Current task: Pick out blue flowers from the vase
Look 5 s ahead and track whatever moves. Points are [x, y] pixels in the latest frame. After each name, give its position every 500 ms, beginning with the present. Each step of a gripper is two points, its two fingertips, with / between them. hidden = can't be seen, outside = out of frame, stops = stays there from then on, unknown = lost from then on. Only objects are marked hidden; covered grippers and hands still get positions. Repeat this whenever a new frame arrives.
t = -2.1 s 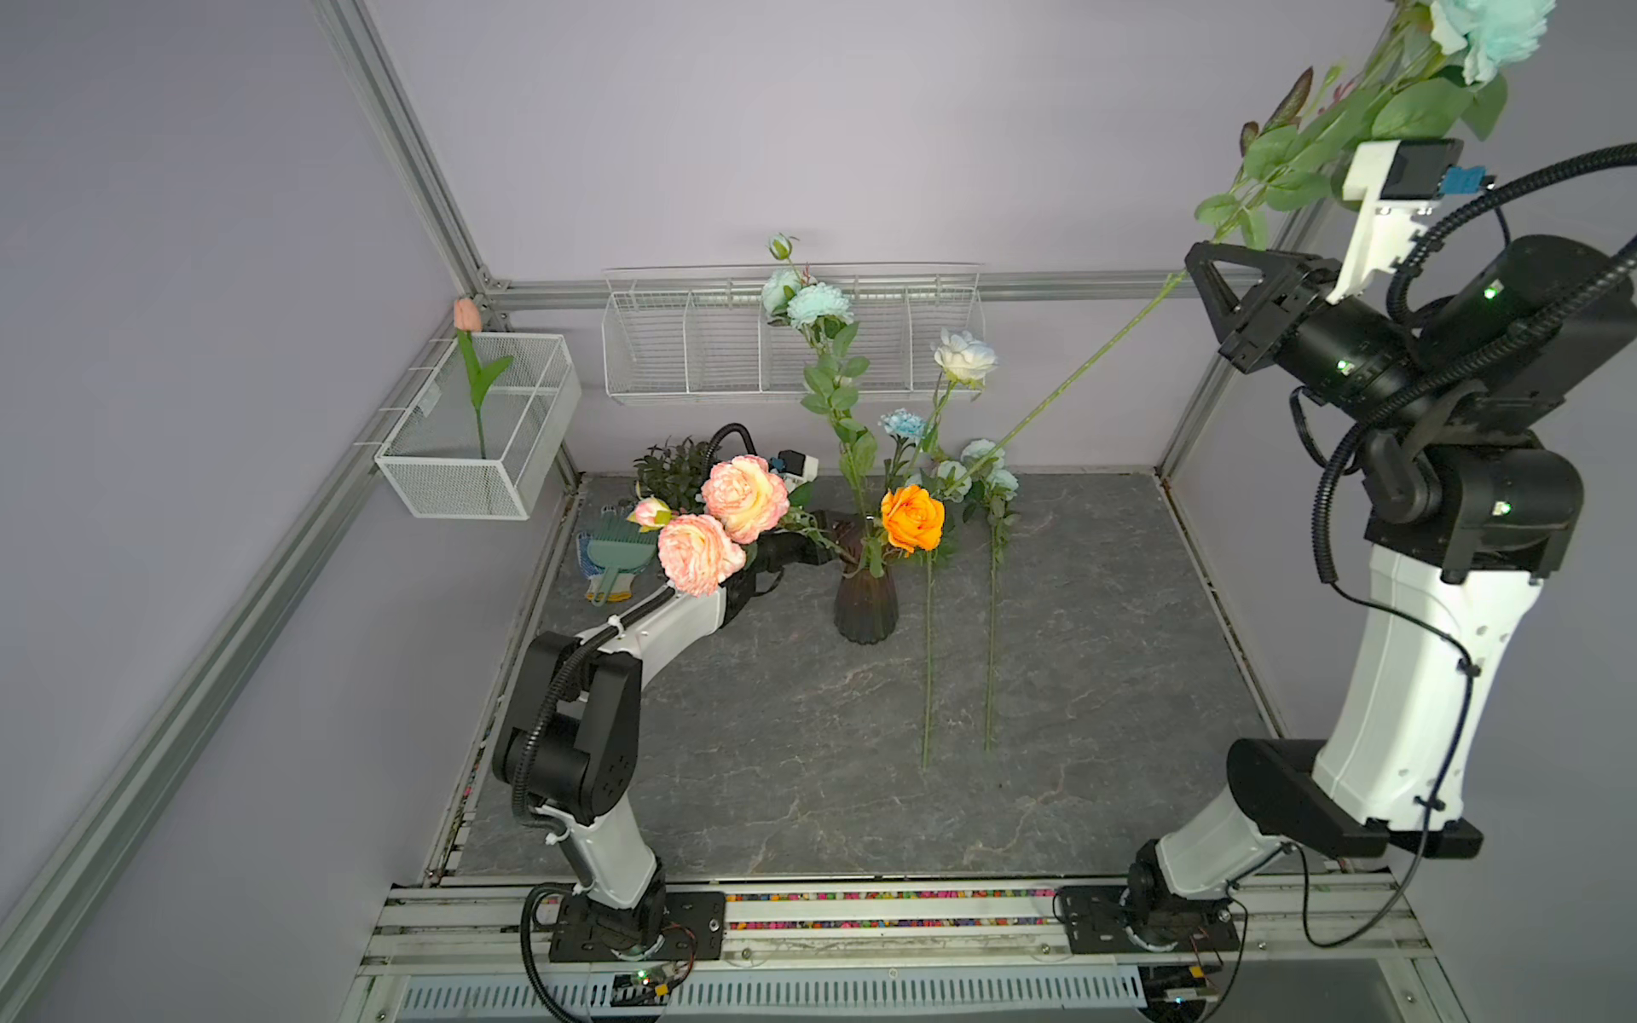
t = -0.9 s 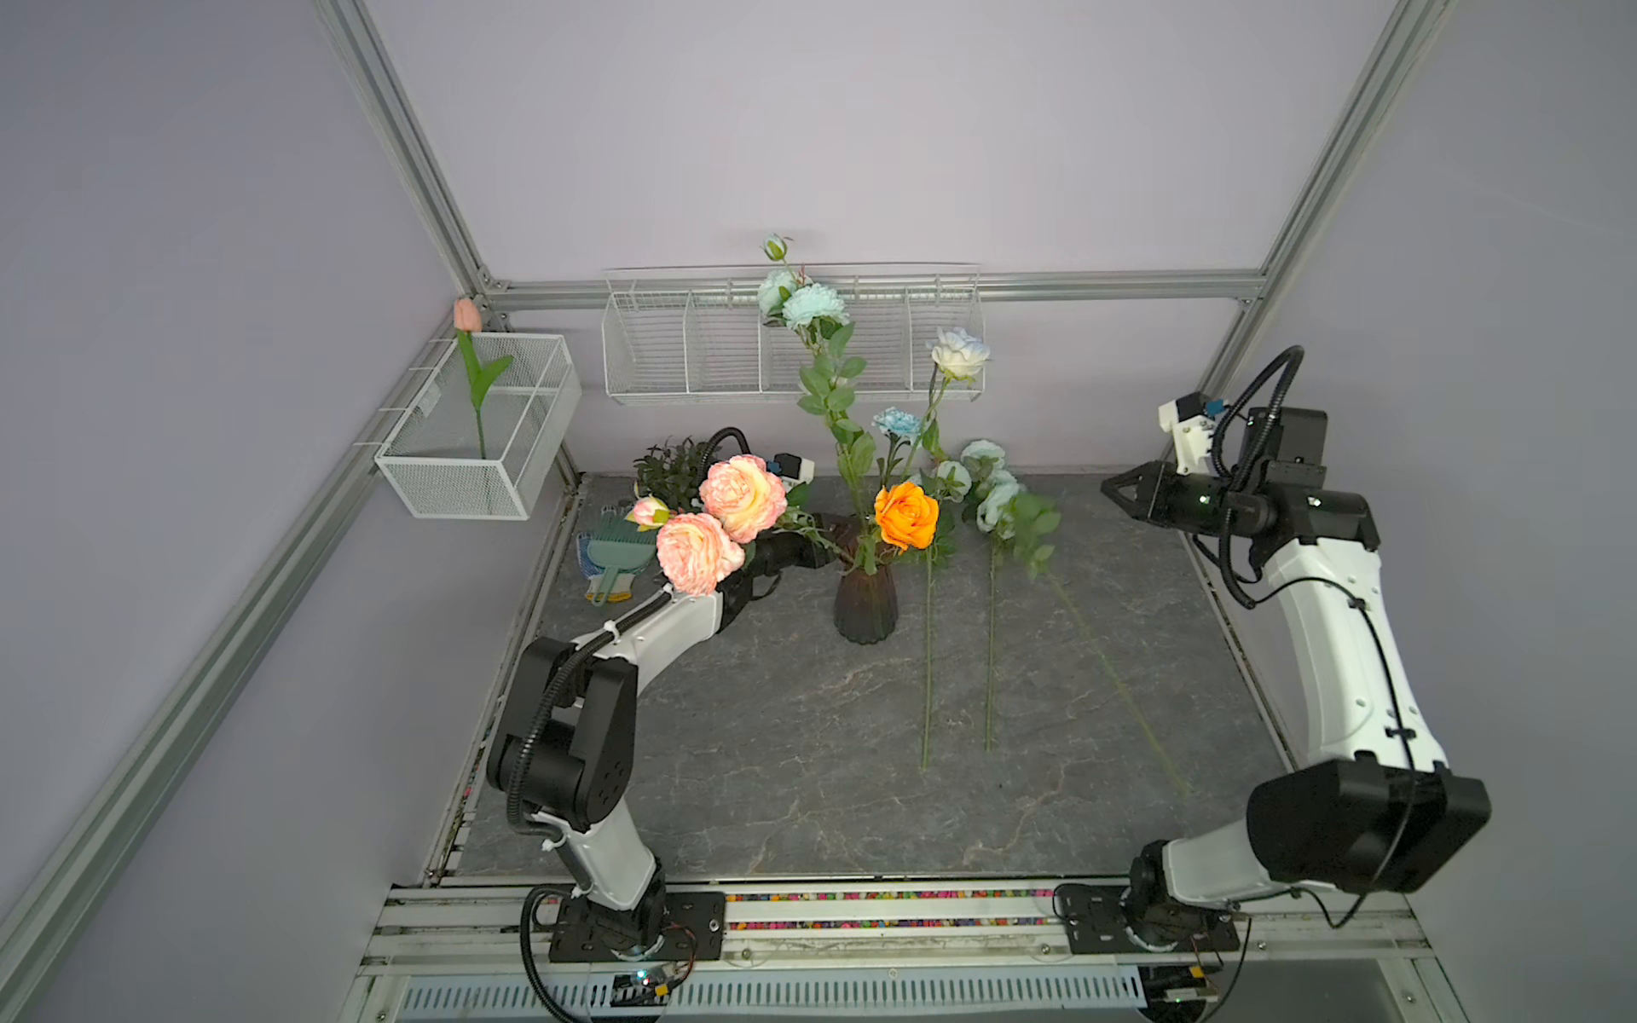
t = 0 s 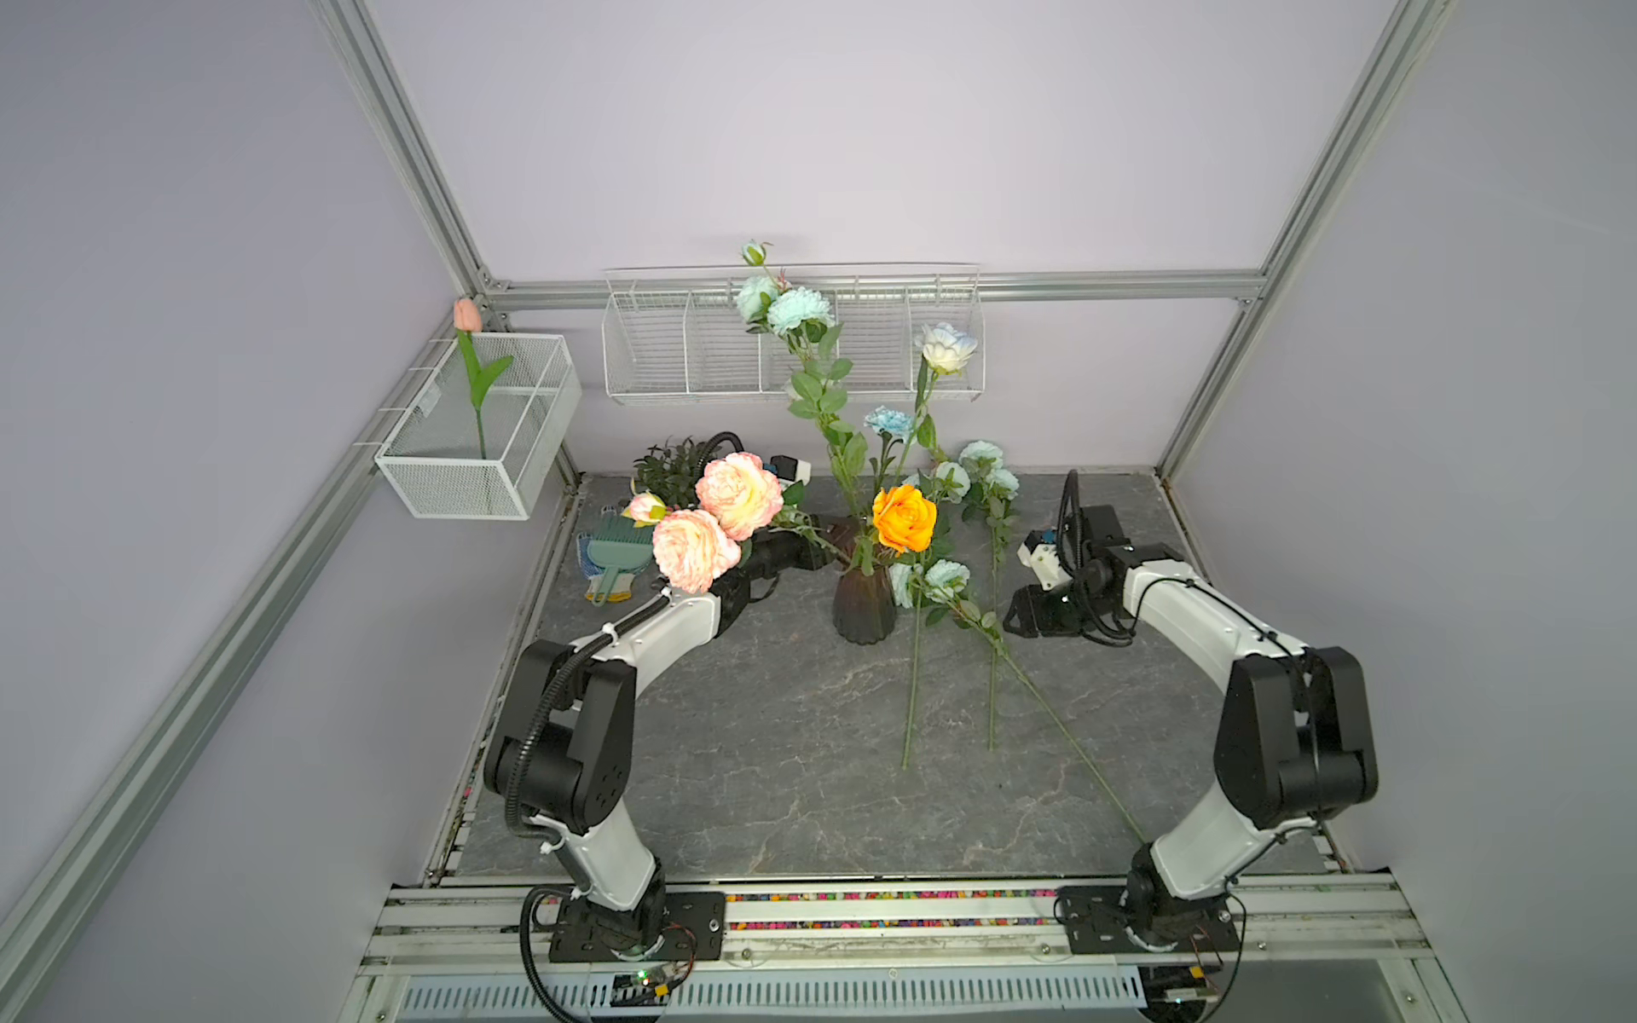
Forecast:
light blue peony stem: [1003, 660] [1003, 660] [1003, 660] [1003, 660] [1012, 646] [1024, 619] [1060, 584] [1067, 560] [1051, 557] stops
right gripper: [1005, 627]/[1013, 606] [1000, 652]/[1005, 629] [998, 673]/[1000, 650] [1002, 675]/[1002, 657] [1008, 667]/[1005, 652] [1021, 647]/[1018, 634] [1060, 613]/[1060, 598] [1062, 574]/[1065, 561] [1044, 565]/[1048, 551] [1029, 565]/[1037, 548] [1040, 529]/[1044, 496]

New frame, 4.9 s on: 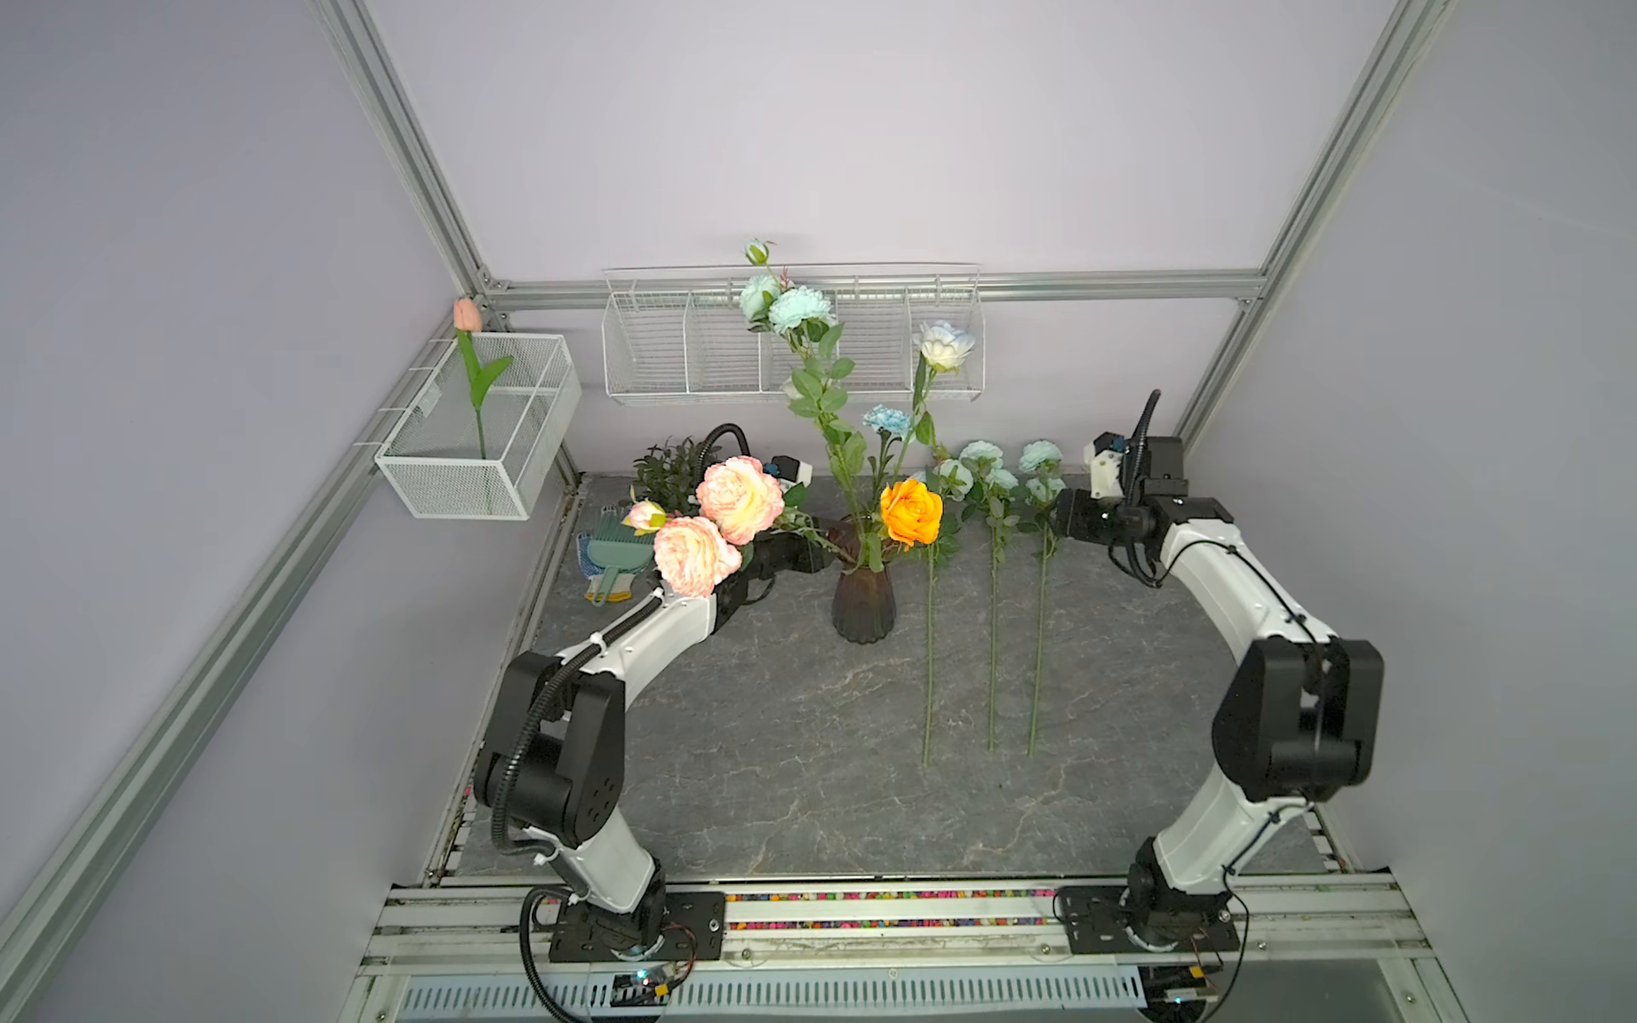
blue carnation: [880, 483] [880, 483] [877, 483] [875, 483] [873, 483] [872, 483] [870, 482] [879, 465] [903, 430] [1064, 376] [1154, 419]
right gripper: [1054, 532]/[1059, 499] [985, 519]/[985, 486] [875, 468]/[875, 448] [870, 468]/[870, 445] [866, 470]/[866, 449] [862, 471]/[864, 453] [864, 464]/[866, 451] [874, 440]/[877, 430] [900, 396]/[903, 386] [1067, 332]/[1072, 320] [1151, 389]/[1156, 376]

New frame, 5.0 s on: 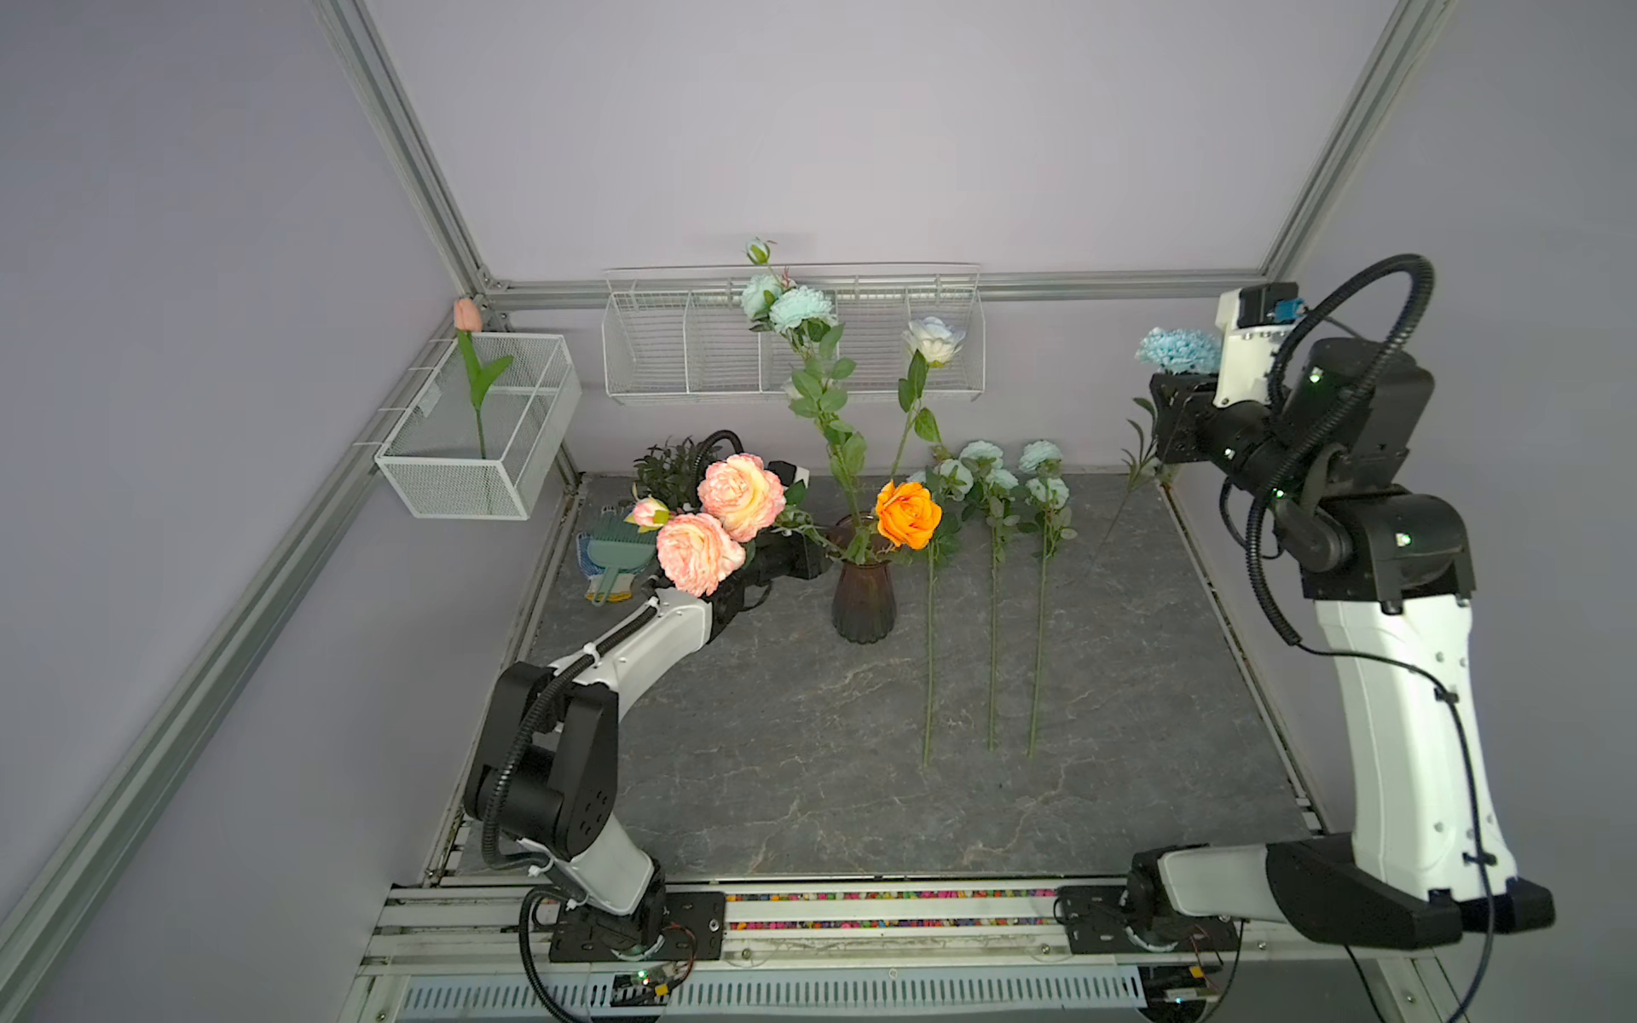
blue carnation: [1154, 419] [1102, 537] [1076, 579] [1069, 591] [1069, 591] [1069, 591] [1067, 591] [1072, 566] stops
right gripper: [1151, 389]/[1156, 376] [1120, 511]/[1123, 483] [1094, 546]/[1101, 514] [1057, 583]/[1068, 556] [1042, 599]/[1053, 575] [1037, 605]/[1047, 586] [1034, 608]/[1042, 594] [1050, 590]/[1058, 577] [1066, 587]/[1070, 574] [1074, 583]/[1079, 561] [1087, 556]/[1092, 523]

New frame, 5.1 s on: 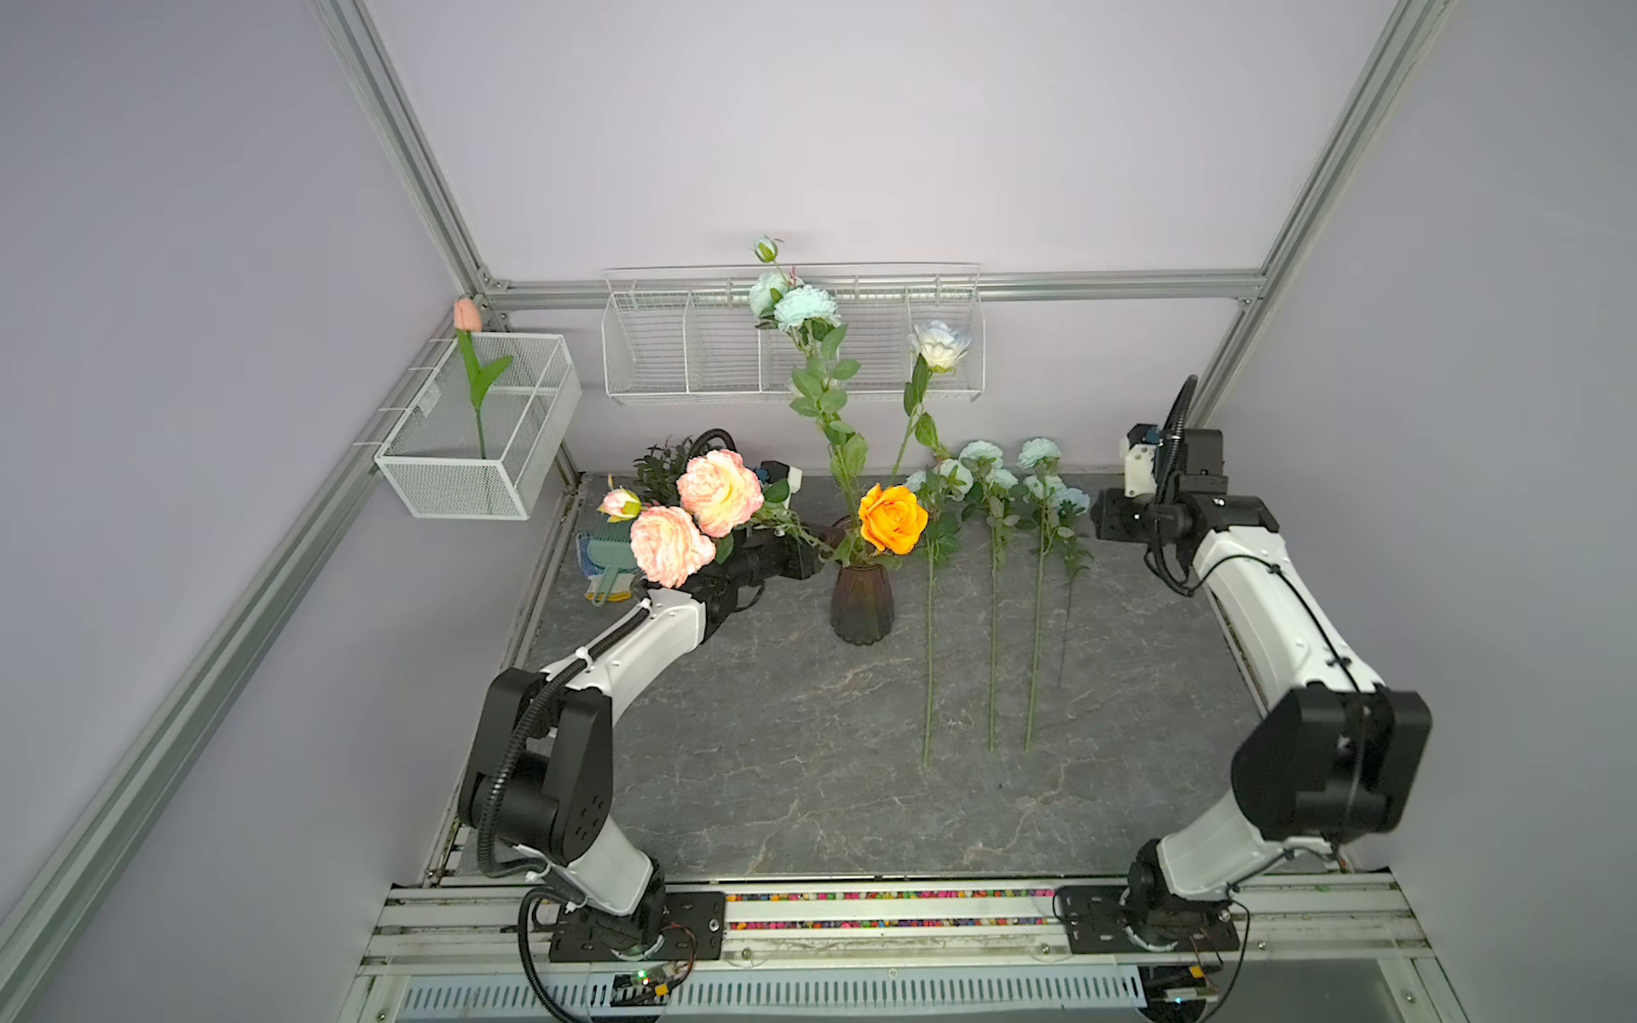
light blue peony stem with bud: [824, 399] [825, 399] [826, 399] [826, 399] [824, 399] [826, 391] [844, 368] [868, 344] [842, 385] [790, 418] [794, 410]
right gripper: [1095, 535]/[1097, 499] [980, 508]/[979, 479] [879, 485]/[877, 462] [847, 479]/[848, 458] [836, 475]/[839, 457] [836, 468]/[841, 456] [848, 452]/[853, 441] [861, 432]/[866, 420] [846, 453]/[851, 437] [840, 465]/[847, 446] [823, 480]/[830, 459]

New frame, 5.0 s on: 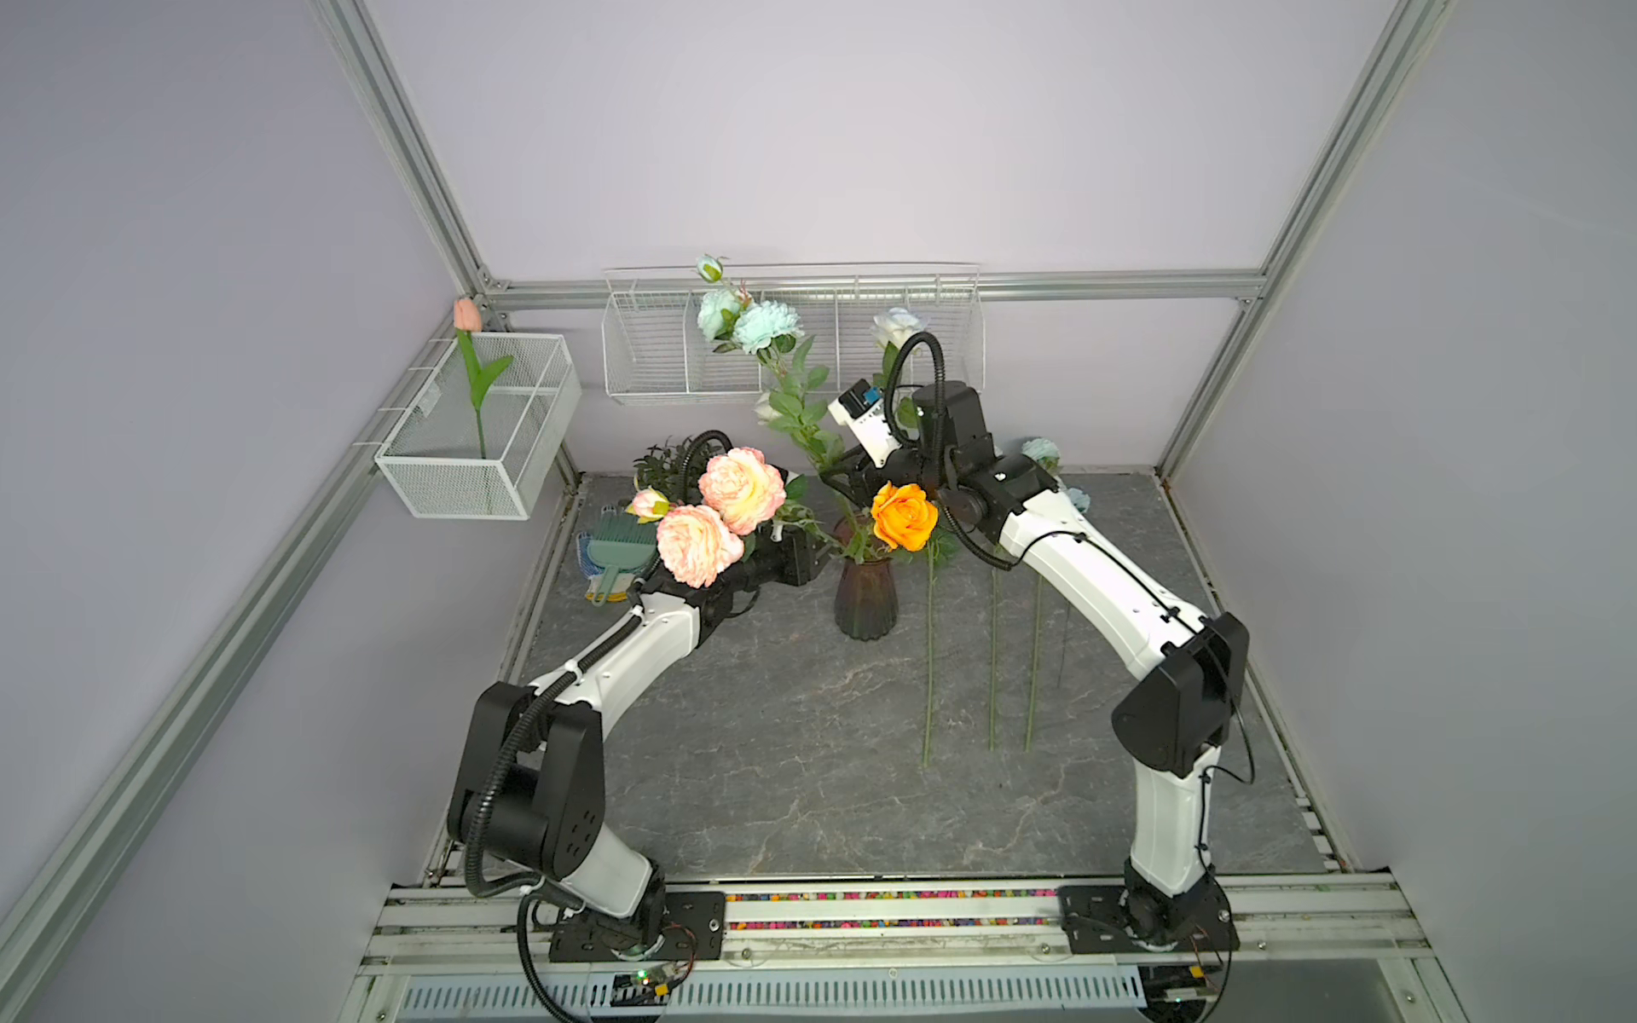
light blue peony stem with bud: [795, 409] [794, 410] [790, 412] [789, 414] [791, 411] [795, 409] [820, 351] [884, 290] [1022, 232] [1153, 266] [1123, 468]
right gripper: [821, 481]/[829, 460] [810, 485]/[817, 467] [814, 482]/[822, 464] [814, 463]/[822, 446] [809, 462]/[816, 448] [813, 458]/[818, 448] [837, 416]/[842, 406] [888, 366]/[893, 356] [1001, 303]/[1006, 290] [1125, 352]/[1130, 339] [1115, 485]/[1118, 472]

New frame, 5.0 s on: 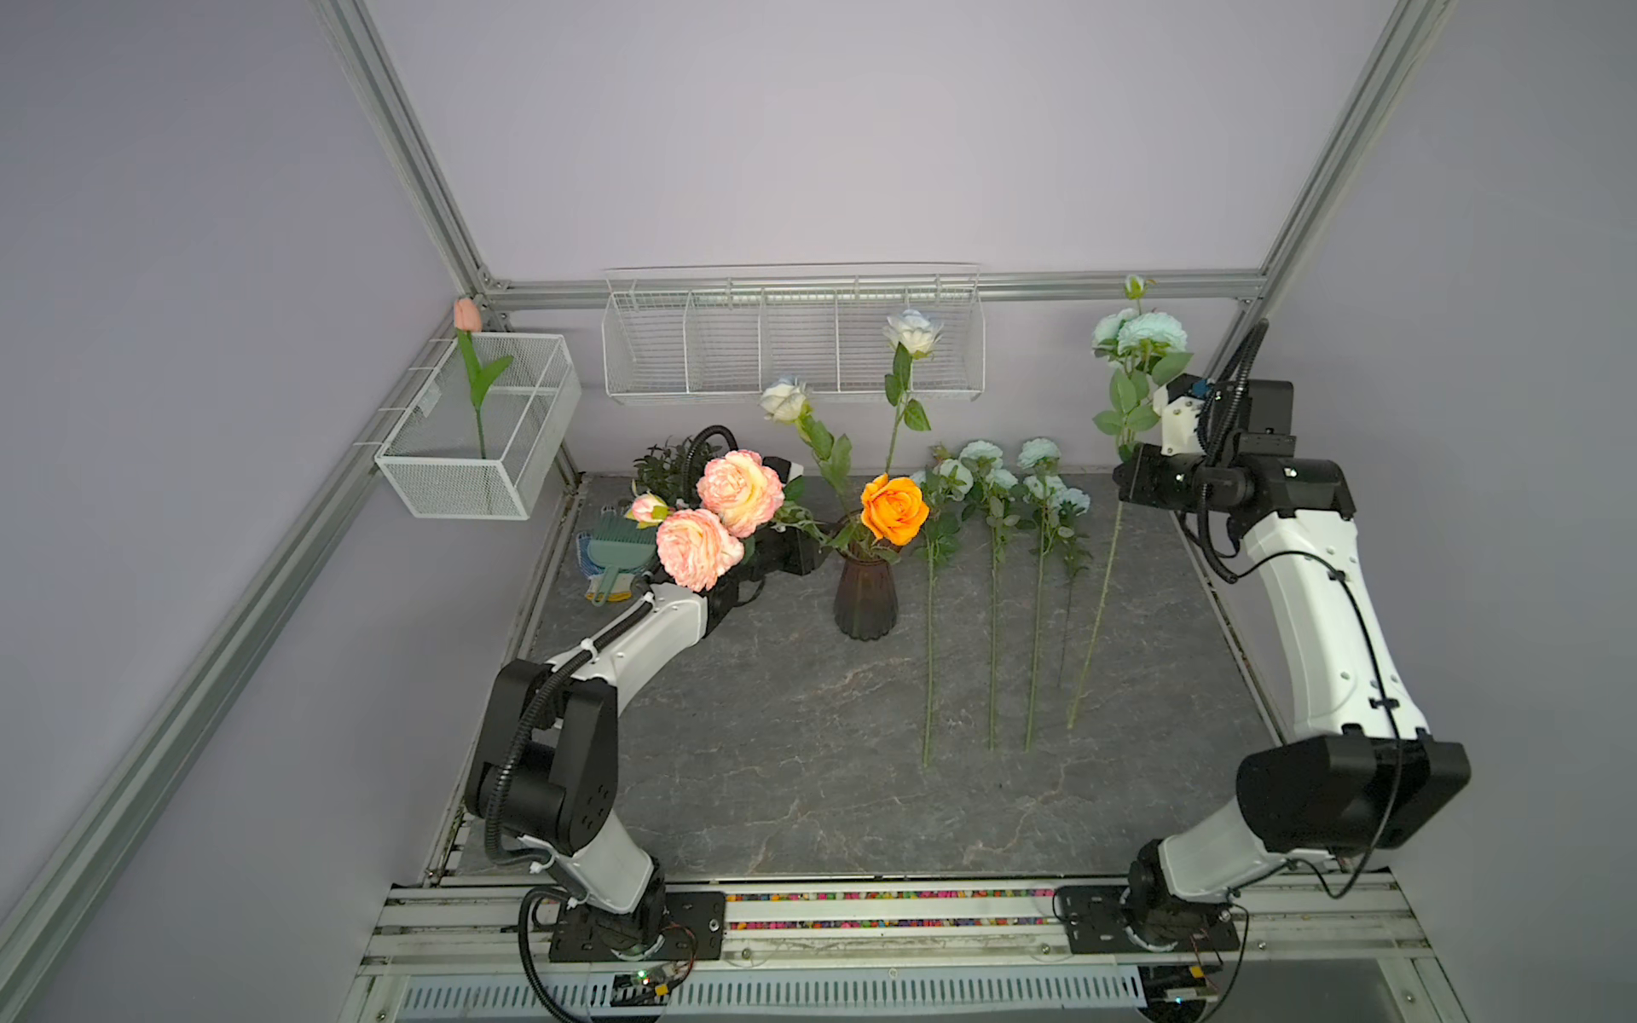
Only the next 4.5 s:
light blue peony stem with bud: [1123, 463] [1125, 544] [1124, 565] [1123, 573] [1134, 576] stops
left gripper: [831, 563]/[831, 537] [831, 563]/[831, 537] [830, 563]/[830, 537] [829, 563]/[829, 537] [827, 563]/[827, 537] [784, 560]/[781, 534] [714, 555]/[706, 529] [676, 628]/[654, 587] [693, 642]/[678, 601] [696, 644]/[683, 604]
right gripper: [1115, 481]/[1118, 468] [1115, 542]/[1118, 527] [1112, 561]/[1114, 546] [1110, 570]/[1113, 555] [1117, 540]/[1123, 509] [1120, 539]/[1123, 504] [1110, 568]/[1110, 529] [1091, 638]/[1096, 597] [1067, 652]/[1069, 611] [1061, 652]/[1064, 609]

